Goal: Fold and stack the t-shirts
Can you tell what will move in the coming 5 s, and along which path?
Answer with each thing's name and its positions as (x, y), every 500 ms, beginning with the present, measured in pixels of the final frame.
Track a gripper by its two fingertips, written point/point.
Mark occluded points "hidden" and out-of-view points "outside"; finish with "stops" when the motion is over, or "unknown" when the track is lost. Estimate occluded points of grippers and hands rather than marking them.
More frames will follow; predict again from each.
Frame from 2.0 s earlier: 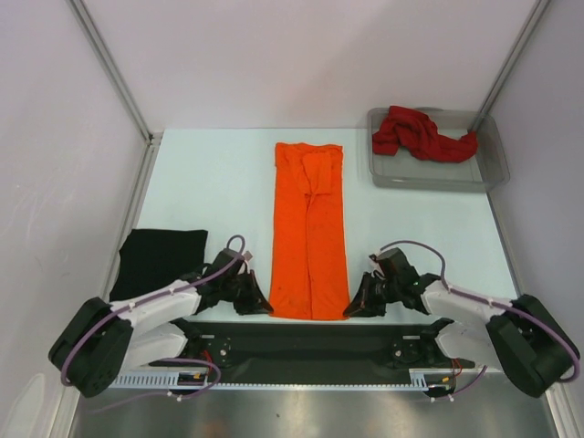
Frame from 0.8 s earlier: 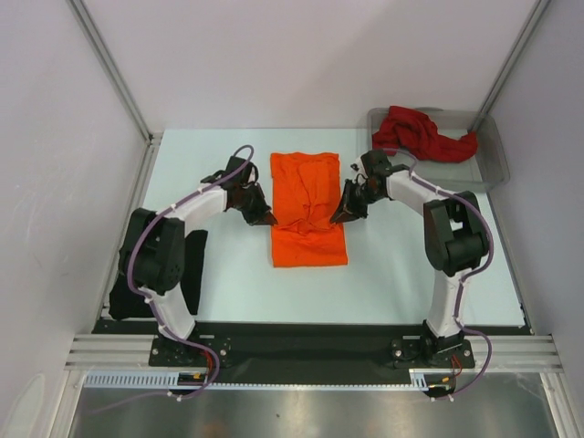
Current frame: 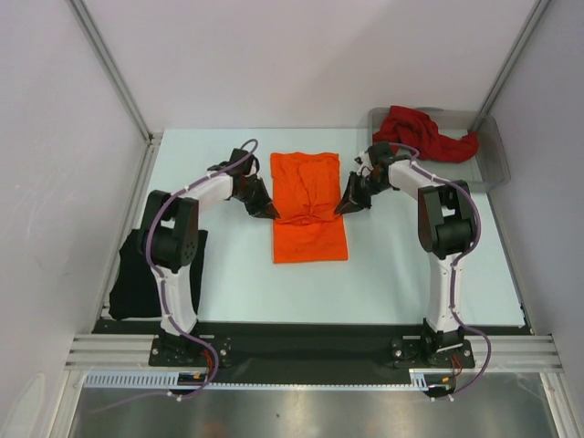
robot's left gripper: (277, 217)/(278, 216) (262, 198)/(273, 195) (280, 221)/(289, 220) (276, 215)/(291, 214) (278, 203)/(278, 203) (266, 202)/(278, 202) (283, 223)/(290, 221) (274, 242)/(283, 241) (293, 241)/(295, 240) (290, 253)/(291, 252) (282, 256)/(283, 256)
robot's right gripper: (337, 213)/(337, 213) (341, 192)/(355, 196) (332, 220)/(338, 221) (322, 214)/(327, 215) (328, 208)/(332, 209) (335, 199)/(341, 200) (331, 197)/(337, 198) (333, 197)/(344, 197) (311, 244)/(311, 244) (307, 255)/(307, 255) (345, 263)/(345, 263)

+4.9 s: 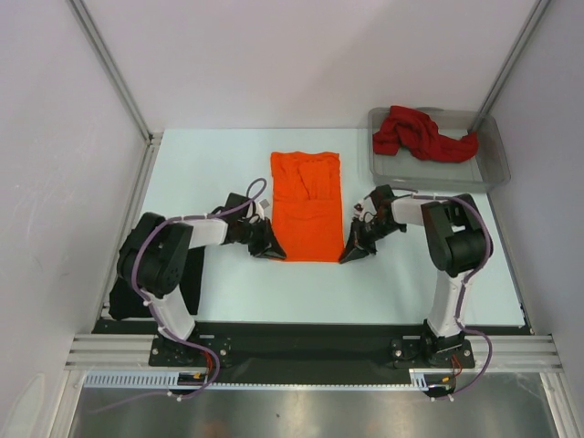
orange t-shirt: (307, 207) (307, 207) (307, 207) (307, 207) (307, 207) (307, 207) (307, 207) (307, 207) (308, 215) (310, 233) (309, 240)
robot's left gripper: (284, 256)/(285, 255) (282, 247)/(284, 246) (267, 259)/(273, 256) (264, 277)/(271, 267) (266, 265)/(270, 253) (268, 261)/(271, 251) (270, 257)/(271, 256) (272, 256)/(272, 256) (270, 260)/(270, 260) (265, 281)/(265, 281) (262, 295)/(262, 295)
robot's right gripper: (340, 261)/(340, 261) (329, 250)/(329, 250) (356, 259)/(357, 260) (343, 256)/(352, 267) (344, 250)/(348, 257) (340, 256)/(345, 264) (337, 256)/(341, 262) (341, 258)/(342, 258) (344, 265)/(344, 265) (339, 291)/(339, 291) (345, 302)/(345, 302)

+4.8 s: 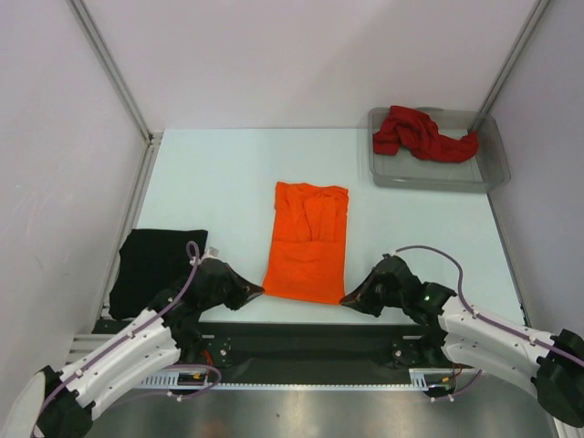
orange t-shirt: (308, 244) (309, 234) (309, 224) (309, 215) (309, 213) (311, 210) stops
robot's left gripper: (262, 290)/(262, 290) (269, 242)/(269, 242) (284, 186)/(284, 186) (279, 184)/(279, 184) (280, 181)/(280, 181) (280, 179)/(280, 178) (269, 168)/(277, 163) (303, 183)/(307, 180) (294, 165)/(301, 162) (296, 217)/(300, 215) (286, 226)/(291, 225)
robot's right gripper: (342, 302)/(342, 302) (344, 253)/(344, 253) (342, 200)/(342, 200) (345, 195)/(345, 195) (344, 191)/(344, 191) (345, 186)/(345, 186) (354, 173)/(366, 177) (341, 185)/(343, 186) (339, 165)/(345, 168) (319, 220)/(323, 223) (342, 232)/(347, 236)

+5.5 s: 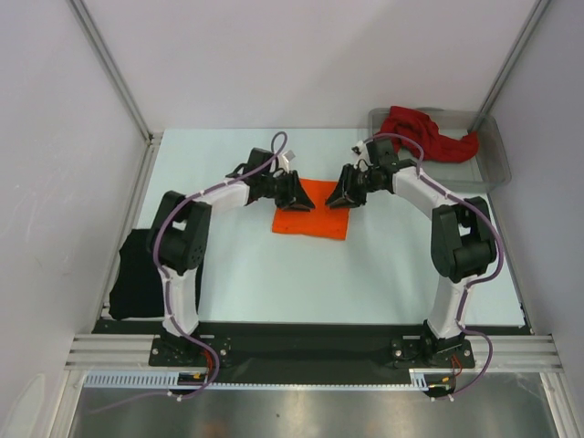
robot's left gripper: (311, 210)/(315, 208) (311, 222)/(316, 221) (295, 227)/(300, 226) (285, 229)/(291, 227) (292, 193)/(296, 190) (284, 184)/(288, 181) (257, 181)/(266, 177) (222, 233)/(241, 217) (199, 243)/(219, 222) (200, 252)/(219, 230) (217, 251)/(233, 227)
robot's right gripper: (327, 204)/(331, 207) (325, 208)/(328, 211) (317, 225)/(317, 226) (349, 236)/(349, 237) (336, 206)/(337, 207) (344, 204)/(346, 206) (340, 198)/(359, 200) (287, 253)/(299, 229) (294, 253)/(295, 238) (291, 237)/(291, 231) (292, 232)/(292, 232)

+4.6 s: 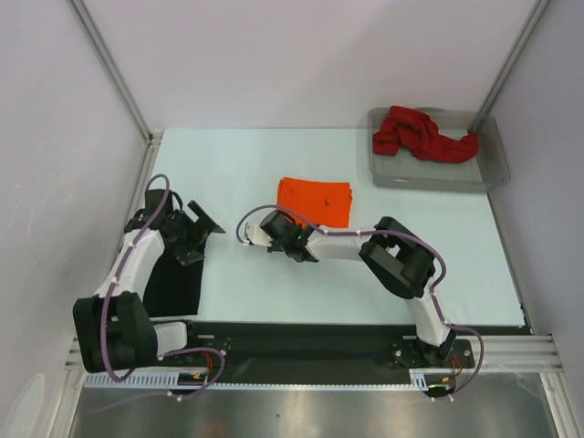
orange t-shirt: (313, 211) (314, 210) (315, 211) (316, 209) (317, 208) (317, 207) (314, 214) (287, 216) (239, 217) (188, 219) (172, 212)
robot's left gripper: (204, 255)/(222, 232) (222, 250)/(235, 225) (257, 238)/(270, 215) (275, 228)/(287, 204) (285, 218)/(295, 197) (291, 213)/(297, 199) (291, 206)/(291, 206) (259, 197)/(259, 197) (213, 195)/(213, 195) (171, 193)/(171, 193) (152, 181)/(152, 181)
robot's right gripper: (292, 234)/(292, 232) (293, 232)/(293, 232) (300, 226)/(300, 226) (303, 222)/(303, 222) (307, 221)/(307, 221) (310, 218)/(310, 218) (312, 224)/(317, 213) (337, 241)/(351, 226) (339, 254)/(354, 241) (338, 258)/(352, 244) (335, 261)/(349, 246)

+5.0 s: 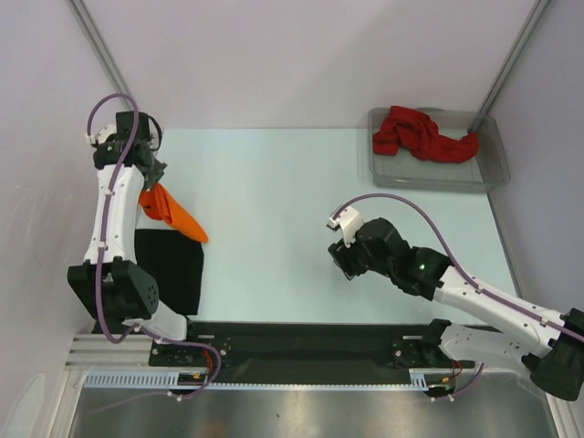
orange t-shirt: (172, 213) (171, 205) (168, 207) (175, 200) (177, 206) (173, 214) (166, 225) (166, 229) (168, 249) (165, 263) (166, 267)
robot's left gripper: (152, 183)/(152, 183) (154, 176)/(154, 176) (153, 177)/(153, 177) (158, 170)/(158, 170) (159, 175)/(159, 175) (150, 190)/(150, 190) (133, 205)/(133, 205) (132, 211)/(132, 211) (133, 255)/(133, 255) (139, 286)/(139, 286) (135, 300)/(143, 277)
robot's right gripper: (335, 261)/(349, 246) (334, 262)/(348, 247) (333, 262)/(346, 248) (329, 264)/(343, 249) (327, 267)/(340, 253) (326, 268)/(339, 253) (325, 271)/(338, 256) (324, 274)/(336, 258) (320, 281)/(331, 264) (316, 287)/(327, 270) (315, 288)/(326, 271)

